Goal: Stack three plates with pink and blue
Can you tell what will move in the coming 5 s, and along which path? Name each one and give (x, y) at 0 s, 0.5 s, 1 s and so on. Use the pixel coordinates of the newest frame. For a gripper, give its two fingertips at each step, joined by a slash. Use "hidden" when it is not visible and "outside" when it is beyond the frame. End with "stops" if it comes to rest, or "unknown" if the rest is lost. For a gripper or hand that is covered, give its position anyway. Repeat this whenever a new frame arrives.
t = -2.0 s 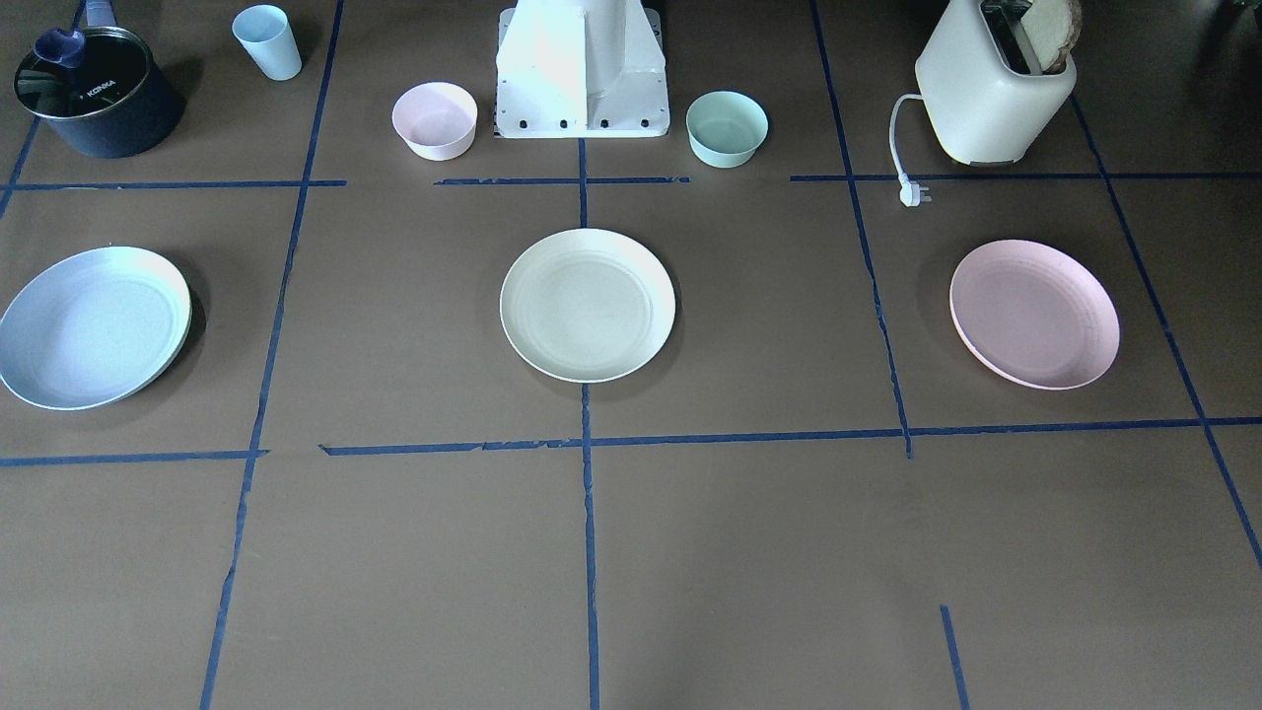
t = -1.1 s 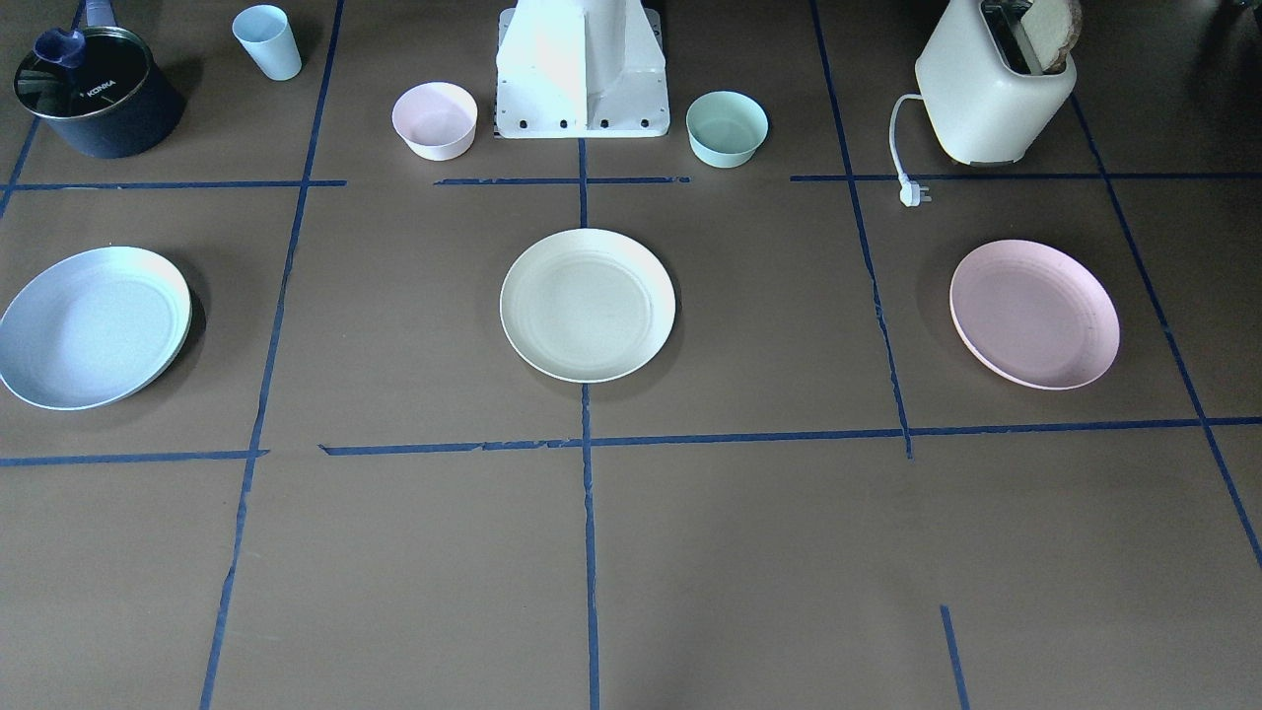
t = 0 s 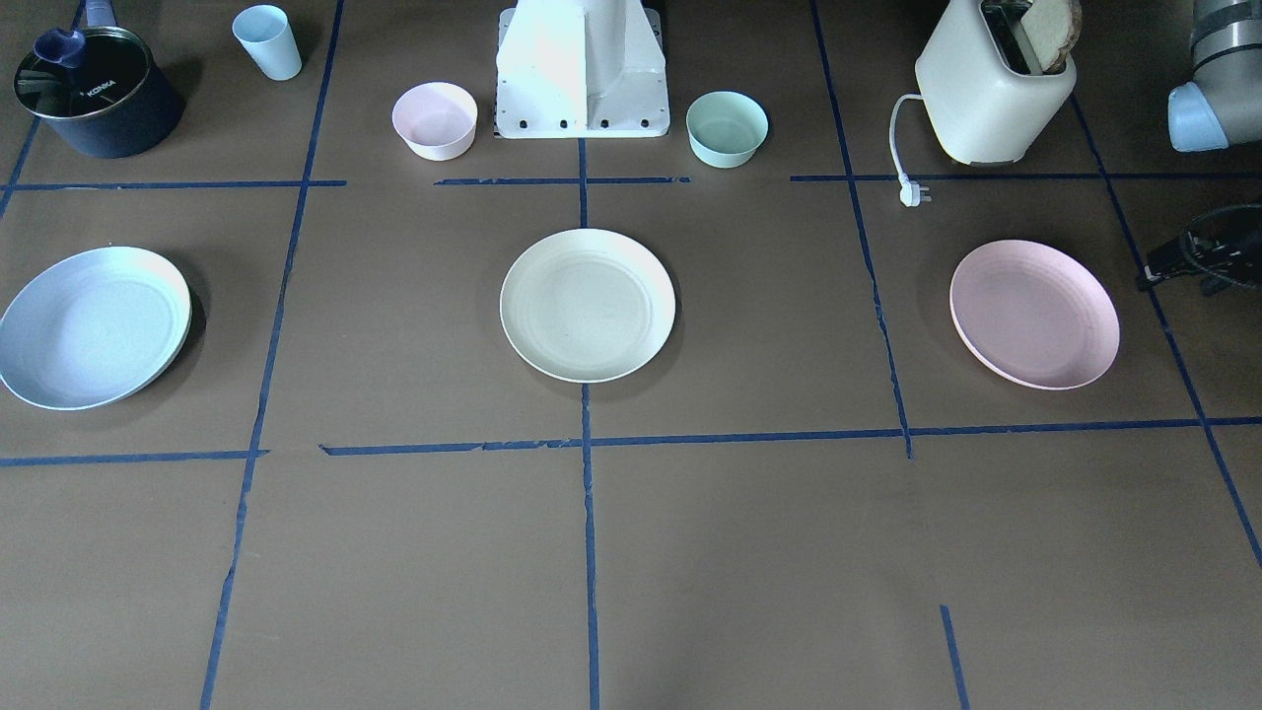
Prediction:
pink plate: (1033, 314) (1033, 314) (982, 319) (896, 328) (808, 326) (720, 318) (632, 310) (588, 306) stops
light blue plate: (93, 327) (93, 327) (93, 327) (93, 327) (93, 327) (93, 327) (93, 327) (93, 327) (118, 326) (185, 324) (253, 321)
robot's left gripper: (1200, 292)/(1140, 287) (1149, 319)/(1094, 317) (1108, 331)/(1086, 330) (1021, 352)/(1018, 351) (787, 296)/(784, 294) (679, 282)/(663, 274) (715, 291)/(661, 267) (761, 305)/(701, 282) (765, 304)/(705, 280) (780, 292)/(720, 267) (783, 289)/(724, 263)
robot's right gripper: outside outside outside outside outside outside outside outside (13, 348)/outside (17, 355)/(3, 358) (91, 354)/(87, 356)

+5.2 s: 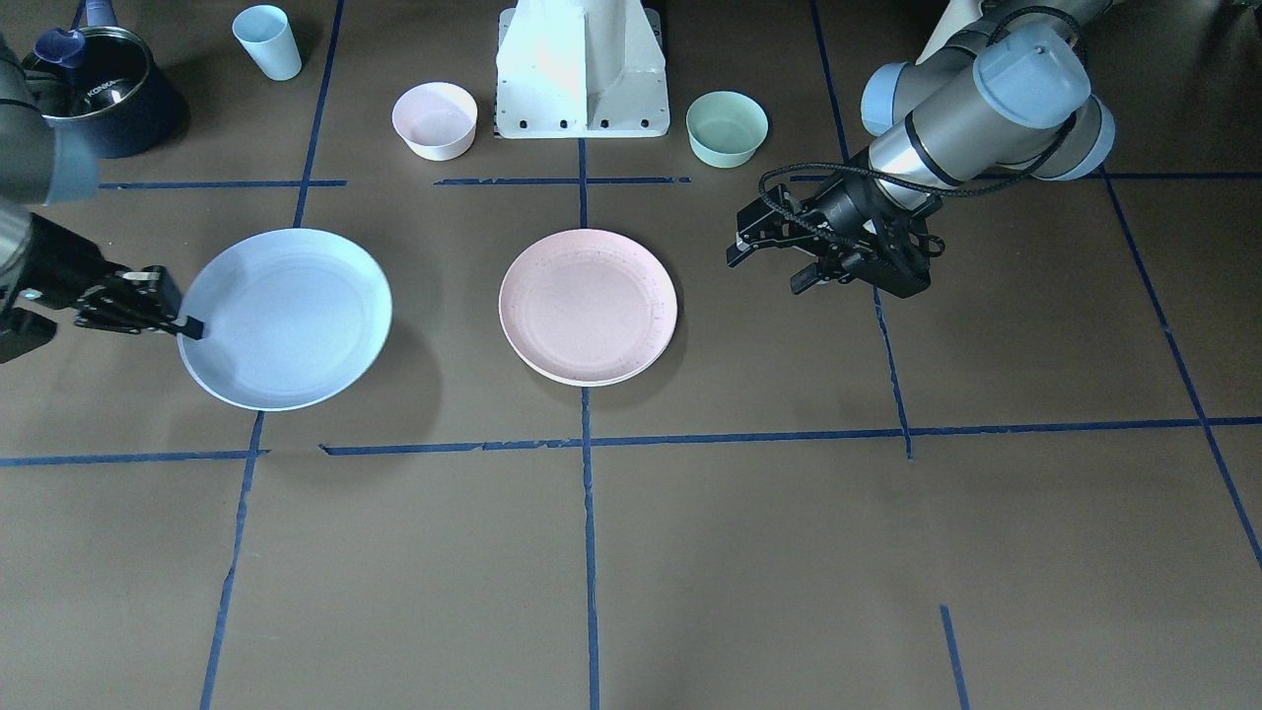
light blue plate: (284, 319) (418, 313) (553, 306) (588, 304) stops
robot's left gripper: (786, 290)/(726, 263) (788, 290)/(728, 264) (790, 292)/(730, 265) (861, 323)/(801, 303) (1043, 375)/(980, 353) outside/(1210, 346) outside outside outside outside outside
robot's right gripper: (195, 343)/(191, 345) (441, 299)/(438, 301) (497, 292)/(487, 296) (405, 325)/(351, 342) (121, 394)/(44, 414) outside outside outside outside outside outside

